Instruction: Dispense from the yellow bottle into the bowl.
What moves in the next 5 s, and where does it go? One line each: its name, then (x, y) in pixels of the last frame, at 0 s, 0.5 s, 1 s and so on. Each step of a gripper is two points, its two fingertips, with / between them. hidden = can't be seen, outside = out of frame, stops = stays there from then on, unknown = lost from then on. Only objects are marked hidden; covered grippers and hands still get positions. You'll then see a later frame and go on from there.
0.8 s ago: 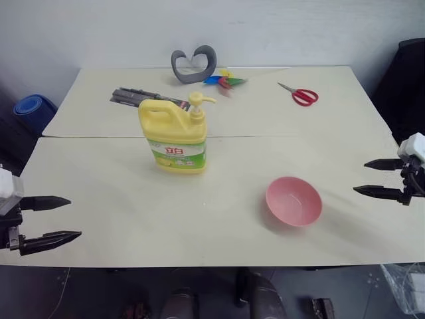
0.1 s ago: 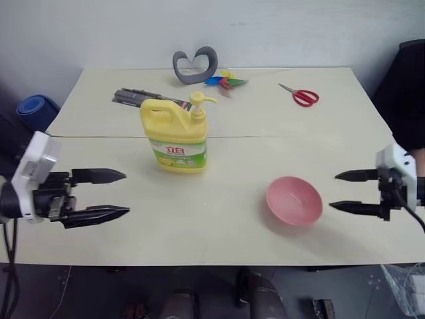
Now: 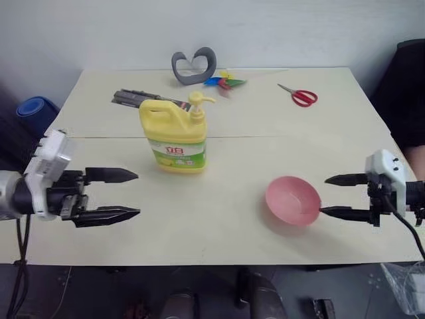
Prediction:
pink bowl: (293, 201) (293, 201) (293, 201) (288, 193) (254, 158) (224, 124) (213, 108) (212, 107) (211, 104) stops
left gripper: (139, 176)/(141, 211) (180, 183)/(174, 222) (196, 184)/(187, 224) (194, 170)/(187, 209) (165, 102)/(171, 132) (162, 69)/(170, 83) (180, 79)/(182, 82) (184, 85)/(185, 88) (185, 91)/(186, 94) stops
right gripper: (324, 181)/(319, 209) (296, 202)/(287, 226) (280, 212)/(273, 226) (275, 207)/(270, 213) (250, 173)/(246, 179) (227, 140)/(224, 148) (220, 125)/(217, 134) (219, 123)/(218, 133) (219, 122)/(218, 132) stops

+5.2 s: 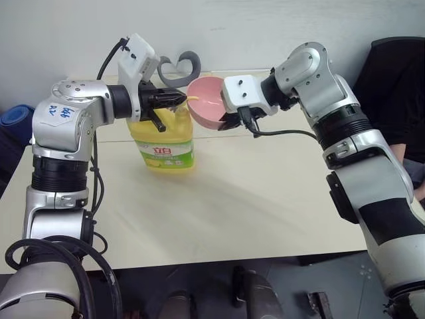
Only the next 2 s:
pink bowl: (211, 103) (209, 106) (215, 118) (230, 144) (245, 170)
left gripper: (186, 95)/(187, 98) (184, 98)/(185, 100) (169, 110)/(172, 118) (135, 141)/(140, 163) (100, 172)/(109, 208)
right gripper: (218, 120)/(217, 130) (217, 123)/(216, 133) (222, 135)/(221, 144) (233, 161)/(234, 170) (245, 187)/(247, 195)

